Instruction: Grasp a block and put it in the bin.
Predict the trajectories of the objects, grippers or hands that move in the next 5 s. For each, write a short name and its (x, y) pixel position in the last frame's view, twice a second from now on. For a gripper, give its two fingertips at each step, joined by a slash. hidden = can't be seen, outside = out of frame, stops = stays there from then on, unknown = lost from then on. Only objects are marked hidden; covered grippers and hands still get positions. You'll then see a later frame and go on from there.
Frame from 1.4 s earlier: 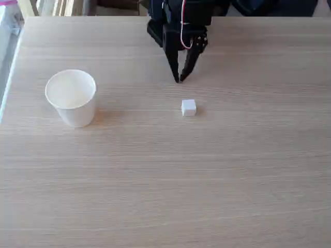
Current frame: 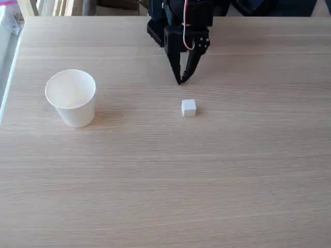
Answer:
small white cube: (189, 107) (189, 107) (189, 107) (189, 107) (189, 107) (189, 107) (189, 107) (188, 108) (182, 109) (163, 106) (99, 89)
gripper: (181, 83)/(181, 83) (178, 83)/(193, 82) (177, 90)/(199, 88) (175, 101)/(197, 98) (177, 106)/(199, 103) (180, 111)/(201, 108) (179, 112)/(200, 109) (179, 113)/(197, 111) (177, 113)/(185, 112) (163, 109)/(172, 109) (81, 79)/(90, 84)

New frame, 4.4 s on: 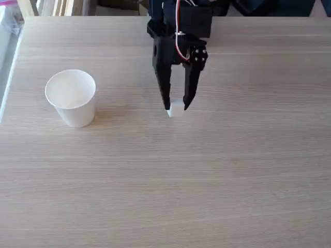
small white cube: (176, 109) (111, 93) (62, 81) (70, 91) (78, 100) stops
gripper: (170, 112)/(180, 112) (96, 84)/(106, 88) (52, 79)/(60, 85) (59, 82)/(69, 88) (63, 84)/(81, 94) (83, 86)/(83, 86) (156, 96)/(156, 96) (179, 87)/(179, 87) (181, 81)/(181, 81) stops

